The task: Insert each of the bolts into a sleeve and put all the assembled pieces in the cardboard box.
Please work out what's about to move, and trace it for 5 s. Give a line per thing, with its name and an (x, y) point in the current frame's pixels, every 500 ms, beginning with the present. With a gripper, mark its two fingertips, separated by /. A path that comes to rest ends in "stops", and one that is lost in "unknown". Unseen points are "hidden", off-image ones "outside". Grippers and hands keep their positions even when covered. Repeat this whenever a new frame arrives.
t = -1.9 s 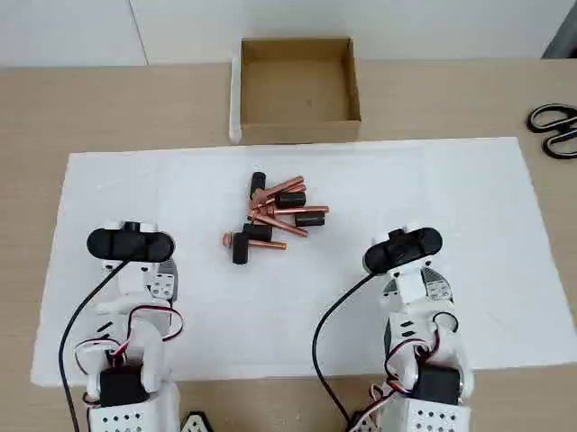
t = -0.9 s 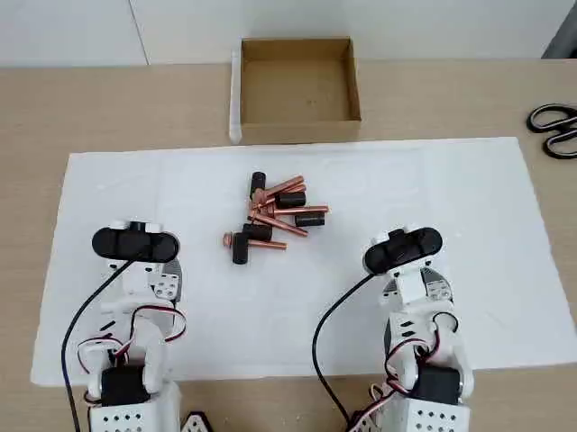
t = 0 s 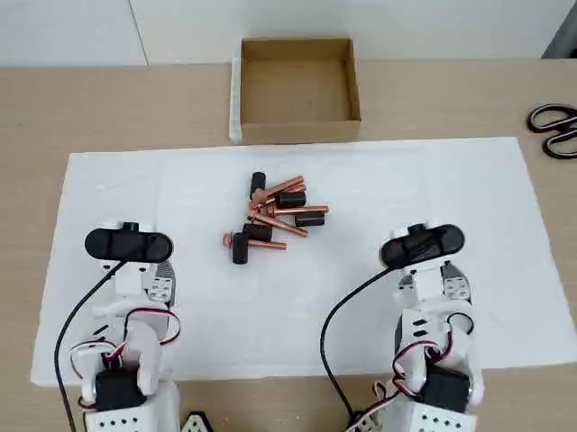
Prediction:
left gripper: (150, 250)/(157, 251) (134, 250)/(142, 250) (125, 251)/(132, 251) (118, 246)/(126, 245) (114, 235)/(121, 234) (109, 224)/(117, 223) (110, 225)/(118, 224) (111, 225)/(118, 224) (111, 225)/(118, 224) (111, 225)/(118, 224) (120, 222)/(128, 222)
right gripper: (417, 257)/(436, 253) (446, 245)/(480, 241) (384, 219)/(416, 208) (345, 213)/(372, 196) (323, 220)/(342, 199) (300, 227)/(312, 202) (303, 233)/(313, 205) (303, 236)/(313, 207) (304, 233)/(312, 210) (305, 229)/(311, 211) (314, 226)/(318, 209)

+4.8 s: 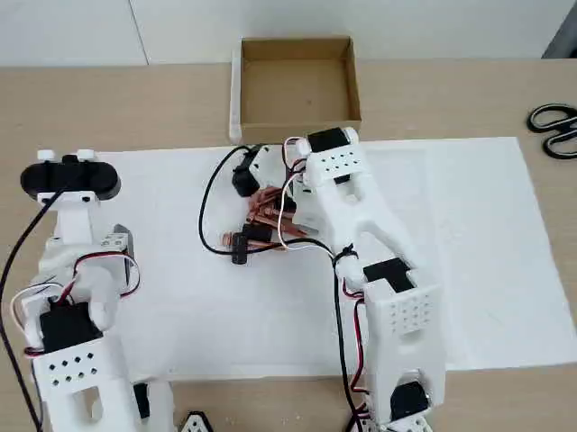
black sleeve: hidden hidden hidden (366, 205) (375, 205) (384, 204) stops
black sleeve: (240, 248) (240, 248) (240, 248) (239, 249) (236, 251) (233, 253) (226, 269) (216, 293) (214, 298) stops
left gripper: (111, 225)/(118, 224) (134, 218)/(143, 218) (157, 211)/(167, 213) (180, 207)/(191, 210) (200, 216)/(214, 219) (221, 225)/(236, 228) (229, 232)/(246, 230) (229, 238)/(248, 227) (228, 245)/(245, 211) (226, 246)/(242, 205) (224, 250)/(239, 210)
right gripper: (306, 228)/(310, 212) (326, 223)/(329, 206) (346, 218)/(347, 201) (364, 214)/(364, 196) (373, 214)/(373, 196) (382, 213)/(382, 195) stops

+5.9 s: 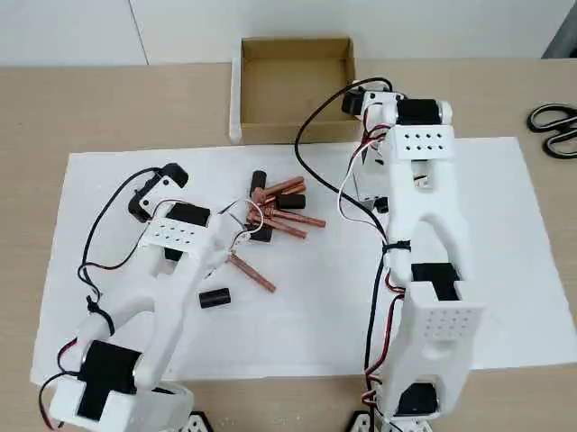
copper bolt: (249, 271) (248, 270) (227, 251) (207, 243) (198, 250) (198, 250) (199, 250) (199, 250) (200, 250) (197, 237) (191, 216)
left gripper: (220, 258)/(234, 223) (221, 255)/(236, 221) (201, 228)/(223, 203) (186, 216)/(213, 199) (182, 222)/(212, 212) (184, 234)/(206, 228) (188, 239)/(208, 234) (191, 239)/(209, 237) (195, 239)/(209, 240) (192, 225)/(205, 226) (186, 202)/(199, 203)
right gripper: (385, 213)/(386, 195) (385, 213)/(386, 195) (385, 213)/(386, 195) (386, 211)/(387, 193) (387, 207)/(389, 189) (387, 207)/(389, 189) (387, 207)/(389, 189) (387, 207)/(389, 189) (387, 207)/(389, 189) (388, 197)/(396, 181) (391, 179)/(408, 167)

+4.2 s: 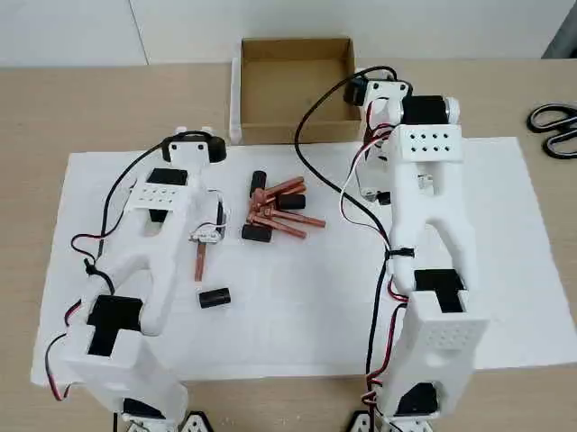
black sleeve: (390, 198) hidden hidden (405, 187) (394, 191) (372, 209) (352, 225) (335, 235) (319, 245) (308, 251) (305, 253)
copper bolt: (201, 250) (195, 229) (189, 207) (185, 198) (184, 191) (166, 126) (173, 104) (207, 132) (240, 161) (266, 179) (281, 186)
left gripper: (196, 239)/(208, 240) (190, 216)/(202, 217) (184, 193)/(196, 193) (179, 183)/(192, 183) (177, 176)/(190, 175) (157, 119)/(174, 118) (164, 101)/(183, 100) (198, 129)/(216, 129) (232, 157)/(248, 158) (257, 174)/(274, 175) (273, 182)/(289, 182)
right gripper: (387, 207)/(389, 189) (389, 190)/(401, 175) (392, 172)/(413, 162) (392, 177)/(417, 170) (381, 187)/(407, 181) (358, 202)/(385, 198) (337, 218)/(364, 215) (321, 229)/(347, 225) (305, 241)/(330, 235) (294, 248)/(319, 241) (289, 251)/(315, 242)

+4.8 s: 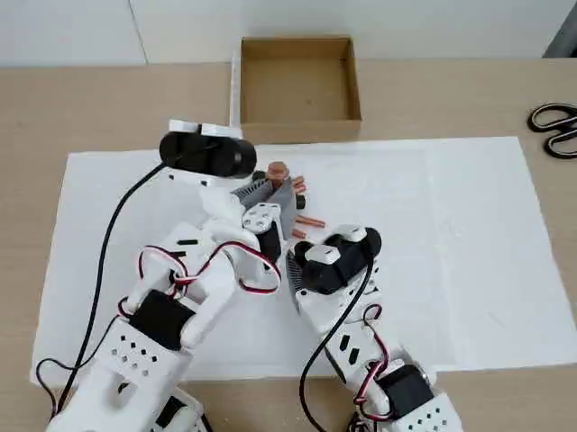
copper bolt: (278, 185) (285, 189) (293, 194) (298, 200) (298, 205) (300, 209) (304, 220) (303, 228) (303, 234) (304, 243) (302, 250)
left gripper: (270, 180)/(286, 180) (278, 184)/(294, 185) (286, 189)/(302, 190) (290, 195)/(307, 197) (290, 200)/(307, 201) (291, 204)/(309, 206) (296, 215)/(313, 217) (295, 223)/(312, 227) (294, 229)/(313, 233) (294, 236)/(314, 244) (287, 240)/(306, 257)

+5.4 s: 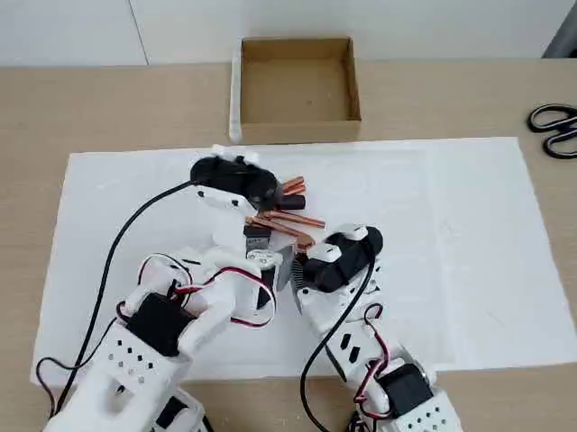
black sleeve: (306, 256) (335, 247) hidden (337, 66) (331, 77) hidden hidden (347, 111) stops
copper bolt: (306, 249) (335, 241) (344, 143) (338, 74) (331, 71) hidden hidden (347, 105) stops
left gripper: (269, 229)/(292, 247) (138, 203)/(169, 205) (123, 205)/(152, 207) (127, 215)/(156, 217) (128, 217)/(157, 220) (128, 216)/(157, 219) (127, 214)/(156, 216) (126, 212)/(155, 214) (127, 218)/(156, 221) outside outside
right gripper: (292, 251)/(317, 241) (323, 240)/(348, 236) (332, 148)/(359, 141) (327, 80)/(350, 76) (320, 80)/(344, 75) (321, 74)/(356, 70) (329, 38)/(372, 34) (350, 32)/(416, 31) (359, 46)/(439, 42) (337, 99)/(409, 87) (298, 178)/(350, 156)

